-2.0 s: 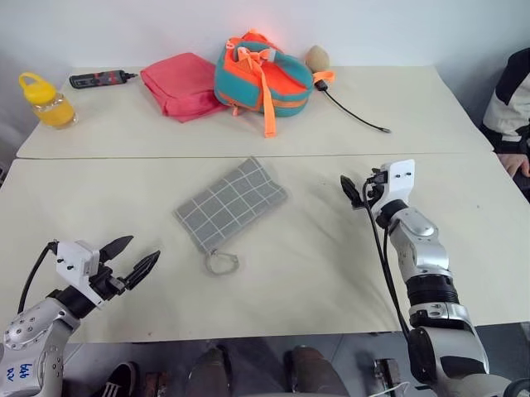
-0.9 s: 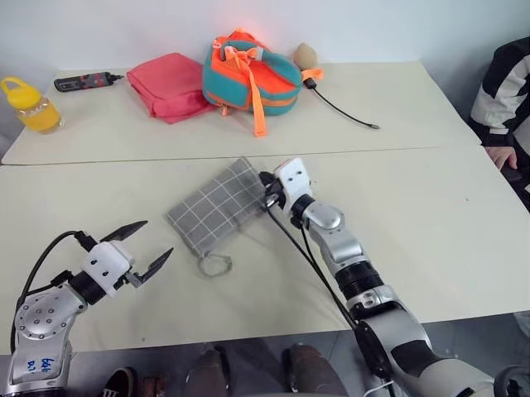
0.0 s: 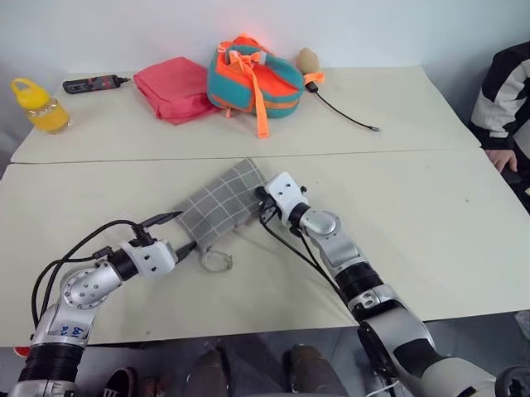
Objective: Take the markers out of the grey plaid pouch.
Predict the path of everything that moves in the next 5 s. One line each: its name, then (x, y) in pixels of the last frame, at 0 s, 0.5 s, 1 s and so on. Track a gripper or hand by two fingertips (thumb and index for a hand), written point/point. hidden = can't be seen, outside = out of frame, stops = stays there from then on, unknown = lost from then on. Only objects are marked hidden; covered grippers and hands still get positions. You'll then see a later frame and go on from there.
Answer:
grey plaid pouch: (224, 204) (220, 206) (223, 205) (225, 203) (230, 199) (235, 195) (236, 194) (235, 196) stops
left gripper: (183, 212)/(198, 242) (188, 219)/(198, 251) (196, 214)/(203, 246) (202, 210)/(205, 241) (208, 212)/(208, 234) (214, 214)/(212, 226) (217, 216)/(213, 224) (218, 219)/(214, 227) (207, 224)/(203, 232) (201, 221)/(197, 229) (202, 217)/(200, 225)
right gripper: (255, 192)/(258, 187) (253, 193)/(256, 188) (254, 193)/(257, 188) (253, 198)/(256, 193) (242, 223)/(248, 212) (231, 248)/(241, 232) (228, 247)/(238, 234) (242, 230)/(247, 224) (284, 209)/(288, 206) (296, 201)/(302, 194) (288, 188)/(299, 174)
human hand: (515, 170)/(499, 174) (511, 167)/(494, 171) (513, 169)/(495, 173) (514, 171)/(497, 174) (518, 172)/(501, 176) (523, 174)/(505, 177) (524, 174)/(506, 177) (522, 172)/(505, 176) (518, 168)/(500, 171) (510, 163)/(493, 167) (506, 162)/(489, 165)

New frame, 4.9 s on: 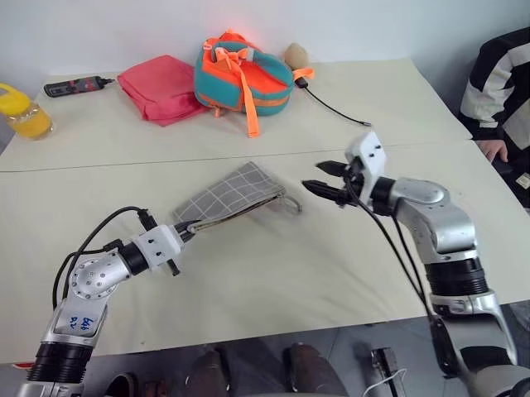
grey plaid pouch: (230, 197) (239, 195) (250, 199) (254, 203) (258, 203) (271, 203) (280, 210) (280, 209) (267, 183) (256, 181) (246, 178)
left gripper: (201, 220)/(198, 228) (207, 208)/(207, 217) (217, 208)/(217, 217) (221, 208)/(223, 217) (222, 208)/(226, 217) (239, 207)/(242, 214) (253, 218)/(256, 222) (253, 218)/(256, 223) (234, 185)/(238, 189) (220, 183)/(224, 187) (205, 181)/(209, 185)
right gripper: (301, 182)/(316, 165) (246, 207)/(249, 203) (238, 212)/(241, 208) (242, 211)/(243, 204) (245, 213)/(244, 202) (259, 212)/(255, 200) (266, 220)/(262, 208) (267, 218)/(263, 209) (255, 178)/(253, 172) (275, 167)/(277, 158) (294, 156)/(300, 144)

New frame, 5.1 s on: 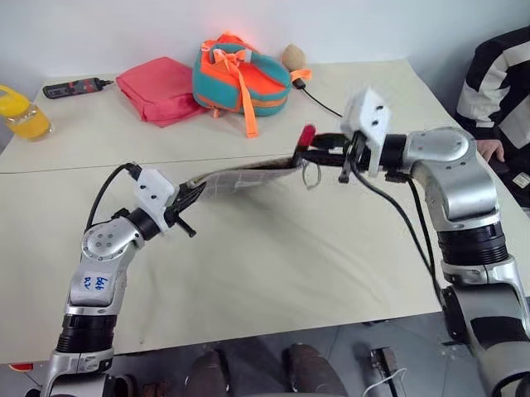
grey plaid pouch: (244, 178) (243, 178) (238, 176) (240, 179) (243, 180) (248, 181) (255, 190) (259, 200) (260, 202) stops
black marker with red cap: (301, 151) (291, 131) (345, 193) (345, 194) (346, 191) (348, 193) hidden (344, 189) hidden hidden (339, 188)
left gripper: (202, 181)/(206, 184) (203, 184)/(207, 187) (201, 184)/(205, 187) (202, 184)/(205, 188) (204, 185)/(208, 188) (211, 187)/(215, 190) (225, 199)/(229, 202) (235, 211)/(239, 215) (241, 216)/(244, 220) (246, 223)/(249, 227) (244, 227)/(247, 232)
right gripper: (298, 154)/(305, 141) (284, 139)/(290, 127) (341, 195)/(344, 187) (335, 199)/(340, 190) (304, 183)/(310, 171) (256, 166)/(259, 163) (252, 187)/(252, 181) (253, 201)/(251, 192) (245, 211)/(242, 201) (241, 215)/(238, 204) (240, 219)/(236, 209)
human hand: (503, 160)/(485, 164) (505, 162)/(488, 165) (503, 160)/(485, 163) (506, 162)/(488, 165) (505, 162)/(488, 165) (507, 162)/(489, 166) (504, 160)/(487, 164) (502, 160)/(485, 163) (498, 158)/(481, 161) (494, 157)/(478, 160) (493, 156)/(476, 160)

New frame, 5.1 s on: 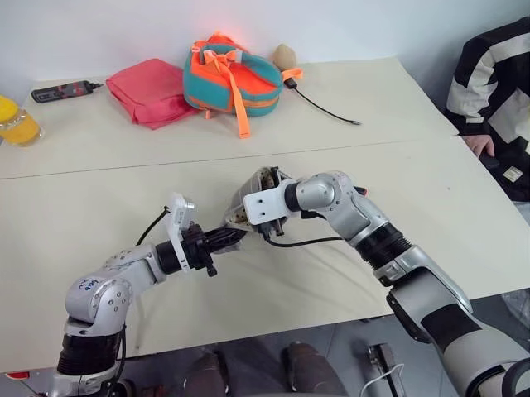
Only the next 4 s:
grey plaid pouch: (258, 204) (257, 202) (269, 232) (268, 233) (268, 233) (262, 223) (243, 198) (199, 171) (178, 174)
green highlighter marker: hidden hidden hidden hidden hidden hidden (256, 183) (249, 143) (315, 207)
left gripper: (243, 228)/(247, 232) (237, 218)/(240, 222) (244, 241)/(247, 246) (240, 243)/(243, 248) (240, 244)/(242, 249) (236, 235)/(239, 239) (215, 212)/(219, 216) (169, 191)/(173, 194) (160, 203)/(165, 208)
right gripper: (239, 220)/(236, 210) (256, 195)/(253, 185) (260, 232)/(258, 222) (253, 237)/(250, 227) (250, 241)/(247, 232) (245, 229)/(246, 217) (235, 194)/(242, 171) (240, 152)/(246, 129) (304, 213)/(305, 198)

